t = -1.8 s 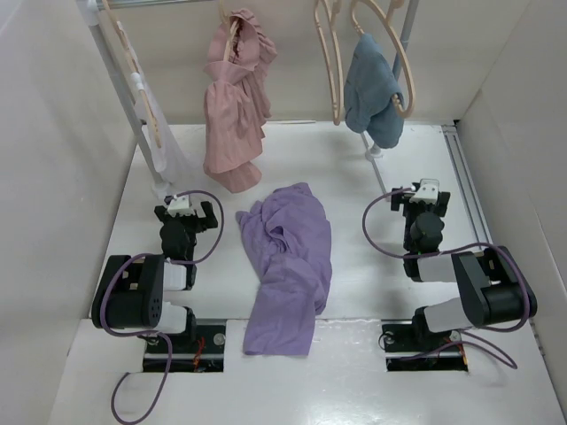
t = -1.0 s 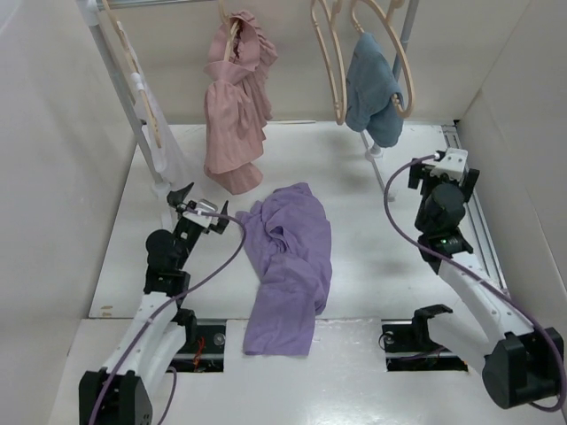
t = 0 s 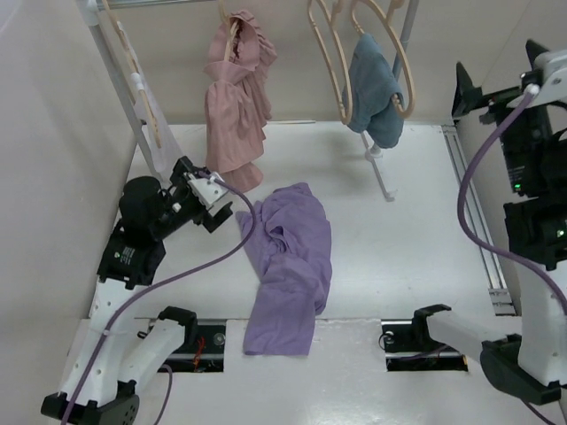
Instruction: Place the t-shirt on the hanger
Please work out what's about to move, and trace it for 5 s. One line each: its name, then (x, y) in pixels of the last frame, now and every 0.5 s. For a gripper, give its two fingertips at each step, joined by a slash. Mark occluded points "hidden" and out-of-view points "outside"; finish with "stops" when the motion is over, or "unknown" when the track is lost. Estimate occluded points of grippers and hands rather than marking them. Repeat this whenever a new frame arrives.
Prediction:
beige plastic hanger: (332, 57) (334, 61) (334, 59) (334, 54) (332, 52) (331, 66) (337, 119) (351, 188) (357, 201) (354, 218) (352, 235)
robot's left gripper: (207, 170)/(232, 201) (214, 167)/(235, 194) (213, 174)/(235, 201) (211, 175)/(234, 201) (217, 180)/(231, 195) (228, 183)/(236, 193) (258, 225)/(261, 234) (267, 216)/(277, 231) (266, 220)/(274, 233) (269, 231)/(269, 232) (275, 205)/(276, 206)
robot's right gripper: (461, 58)/(525, 38) (366, 42)/(403, 24) (324, 46)/(359, 30) (335, 50)/(340, 49) (331, 48)/(332, 48) (338, 54)/(339, 54) (339, 139)/(339, 139) (361, 194)/(362, 193) (366, 205)/(366, 205) (363, 216)/(364, 216) (356, 235)/(356, 234)

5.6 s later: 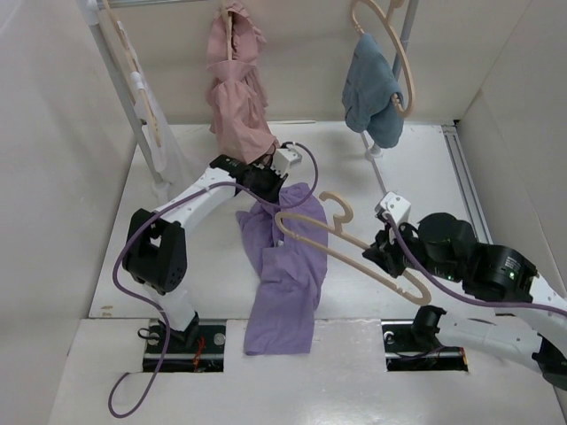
purple t-shirt: (285, 262) (285, 262) (285, 261) (284, 260) (283, 260) (283, 261) (283, 263) (283, 264) (285, 252) (288, 237) (297, 234)
beige plastic hanger: (350, 252) (341, 249) (326, 246) (316, 238) (310, 231) (306, 233) (304, 236) (303, 238) (307, 203) (312, 160) (307, 173)
robot's left gripper: (275, 199)/(276, 200) (275, 202)/(276, 202) (280, 198)/(281, 199) (291, 203)/(292, 204) (287, 201)/(293, 209) (272, 192)/(277, 218) (280, 188)/(278, 217) (279, 212)/(275, 224) (281, 212)/(280, 215) (286, 181)/(288, 183) (285, 184)/(286, 186)
robot's right gripper: (362, 250)/(362, 249) (351, 244)/(352, 244) (338, 246)/(339, 245) (325, 233)/(326, 232) (316, 233)/(317, 232) (310, 239)/(311, 238) (312, 245)/(312, 245) (311, 247)/(312, 246) (311, 225)/(333, 208) (298, 218)/(326, 199) (294, 249)/(305, 238)

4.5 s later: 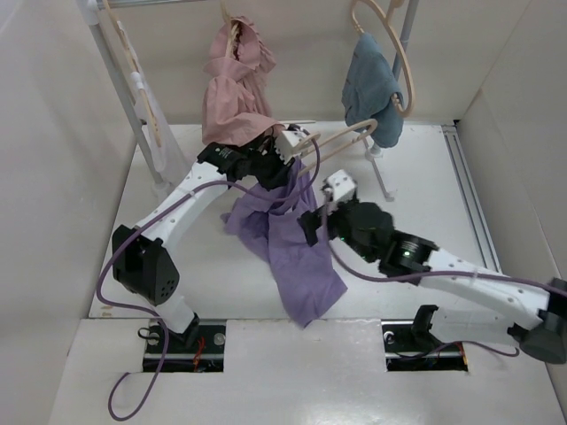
purple t-shirt: (288, 237) (297, 234) (306, 232) (310, 232) (310, 235) (310, 235) (309, 235) stops
beige plastic hanger: (312, 159) (307, 172) (302, 185) (298, 196) (295, 203) (292, 208) (290, 219) (289, 223) (289, 223) (291, 224) (291, 219)
robot's left gripper: (286, 181)/(288, 183) (285, 184)/(286, 186) (274, 195)/(275, 197) (267, 233)/(269, 234) (270, 230)/(271, 231) (269, 229)/(270, 231) (261, 241)/(262, 244) (256, 235)/(256, 237) (267, 234)/(267, 236) (271, 238)/(271, 241) (268, 229)/(268, 231)
robot's right gripper: (298, 218)/(325, 199) (294, 249)/(305, 238) (354, 210)/(354, 210) (332, 206)/(357, 196) (322, 224)/(338, 220) (341, 224)/(341, 224) (367, 205)/(367, 205) (363, 194)/(363, 194) (310, 208)/(317, 199) (324, 211)/(334, 190) (337, 216)/(355, 187)

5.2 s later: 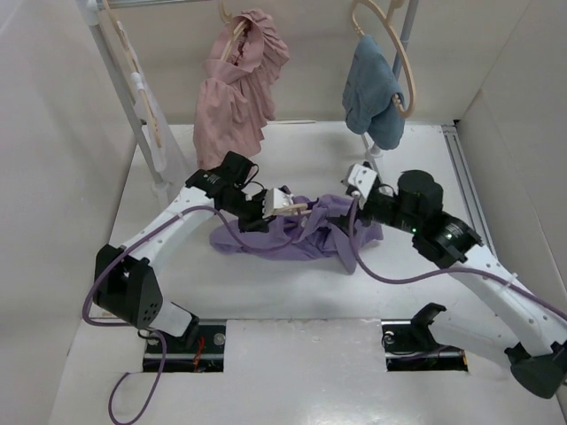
purple t-shirt: (303, 231) (309, 232) (310, 233) (300, 235) (305, 233) (311, 233) (317, 233) (324, 233) (318, 227) stops
beige plastic hanger: (289, 215) (291, 215) (292, 213) (286, 211) (298, 209) (305, 208) (312, 207) (318, 206) (313, 201) stops
robot's left gripper: (269, 228)/(269, 230) (272, 231)/(272, 233) (274, 228)/(274, 231) (268, 227)/(268, 229) (262, 208)/(262, 214) (260, 188)/(264, 219) (274, 183)/(278, 218) (283, 211)/(283, 214) (273, 211)/(273, 213) stops
robot's right gripper: (325, 216)/(339, 183) (303, 201)/(310, 173) (302, 219)/(302, 202) (295, 218)/(295, 216) (313, 214)/(313, 212) (328, 208)/(329, 206) (333, 208)/(333, 206) (327, 210)/(327, 208) (353, 193)/(371, 170) (363, 204)/(383, 178) (324, 199)/(332, 173)

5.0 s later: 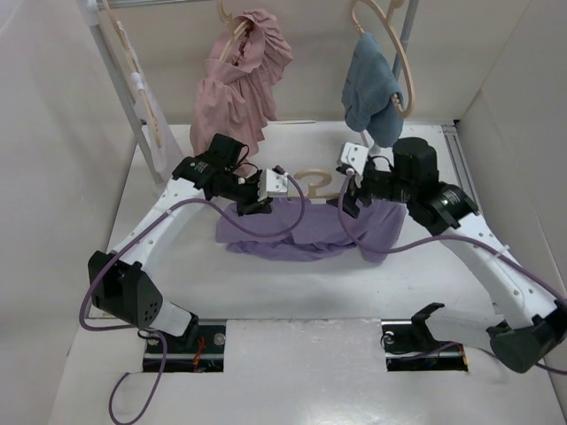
purple t-shirt: (315, 227) (310, 228) (314, 228) (341, 217) (350, 182) (319, 115) (317, 89) (316, 87) (316, 85) (318, 91) (330, 113)
beige plastic hanger: (311, 201) (309, 202) (321, 200) (352, 176) (356, 123) (341, 54) (341, 31) (338, 31) (338, 31) (335, 39) (348, 84)
robot's left gripper: (272, 209)/(272, 211) (269, 210)/(269, 213) (274, 184)/(279, 216) (258, 146)/(281, 173) (257, 153)/(281, 176) (253, 167)/(277, 191) (249, 172)/(273, 196) (244, 175)/(269, 199) (242, 174)/(267, 198) (248, 171)/(268, 202) (259, 144)/(274, 182)
robot's right gripper: (326, 199)/(335, 170) (317, 200)/(317, 198) (327, 202)/(327, 201) (361, 186)/(362, 185) (362, 126)/(363, 126) (340, 63)/(341, 63) (341, 26)/(342, 26) (329, 28)/(330, 28) (332, 16)/(333, 17) (325, 45)/(326, 46) (342, 83)/(343, 83)

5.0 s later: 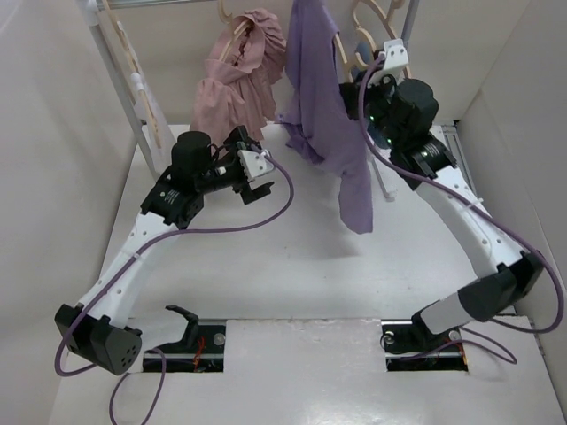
purple t-shirt: (330, 111) (350, 172) (324, 205) (329, 203) (315, 202) (317, 202) (321, 204) (322, 212) (323, 221) stops
beige plastic hanger: (348, 81) (344, 148) (327, 186) (321, 187) (309, 190) (311, 189) (319, 187) (317, 194) (314, 203) (311, 206) (308, 204)
robot's left gripper: (259, 144)/(274, 182) (277, 129)/(287, 170) (306, 161)/(303, 190) (294, 187)/(293, 191) (290, 192)/(290, 195) (289, 189)/(289, 192) (295, 169)/(290, 200) (312, 173)/(308, 208) (329, 187)/(329, 191) (326, 193)/(326, 196) (319, 194)/(318, 197)
robot's right gripper: (342, 83)/(343, 83) (348, 153)/(348, 152) (326, 194)/(326, 193) (323, 205)/(331, 175) (347, 213)/(355, 177) (340, 209)/(344, 194) (339, 206)/(343, 193) (336, 208)/(340, 196) (336, 213)/(338, 209) (334, 222)/(340, 206) (329, 215)/(333, 204)

